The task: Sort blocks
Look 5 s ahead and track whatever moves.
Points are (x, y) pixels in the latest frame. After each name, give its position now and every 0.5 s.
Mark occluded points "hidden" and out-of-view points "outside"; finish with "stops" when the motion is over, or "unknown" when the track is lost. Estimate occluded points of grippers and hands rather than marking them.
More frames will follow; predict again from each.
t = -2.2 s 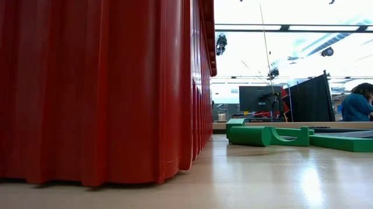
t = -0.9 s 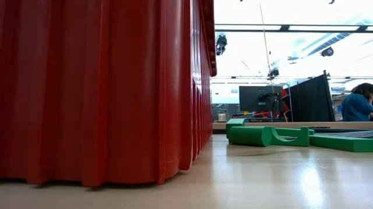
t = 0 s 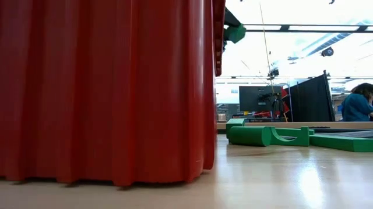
green cylinder block: (249, 136) (253, 136) (256, 136) (258, 136) (261, 136) stops
small green block: (235, 33) (240, 113) hidden hidden hidden hidden hidden hidden hidden hidden hidden

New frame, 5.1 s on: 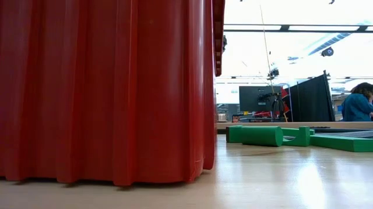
red triangle block: hidden hidden hidden hidden hidden (236, 39) (240, 132) (271, 154) stops

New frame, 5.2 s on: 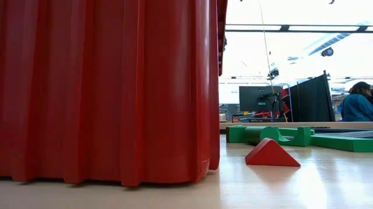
green cylinder block: (261, 136) (261, 136) (261, 136) (261, 136) (261, 136) (270, 136) (280, 136) (278, 136) stops
green arch block: (291, 136) (291, 136) (291, 136) (291, 136) (291, 136) (295, 136) (300, 136) stops
flat red block: hidden hidden hidden hidden (242, 15) (243, 68) (243, 141) stops

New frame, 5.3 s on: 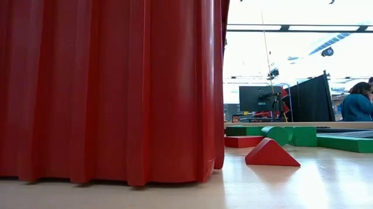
green cylinder block: (275, 136) (275, 136) (275, 136) (272, 128) (283, 134) (292, 141) stops
green arch block: (300, 136) (300, 136) (300, 136) (301, 136) (310, 135) (316, 135) stops
red cube block: hidden hidden (243, 3) (248, 72) (254, 128) (256, 135) stops

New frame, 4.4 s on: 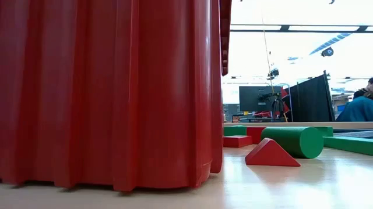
red cube block: (256, 135) (256, 135) (256, 135) (256, 135) (256, 135) (256, 135) (256, 135) (295, 120) hidden hidden hidden
red rectangular block: hidden hidden hidden hidden hidden hidden (244, 2) (254, 128) (256, 135) stops

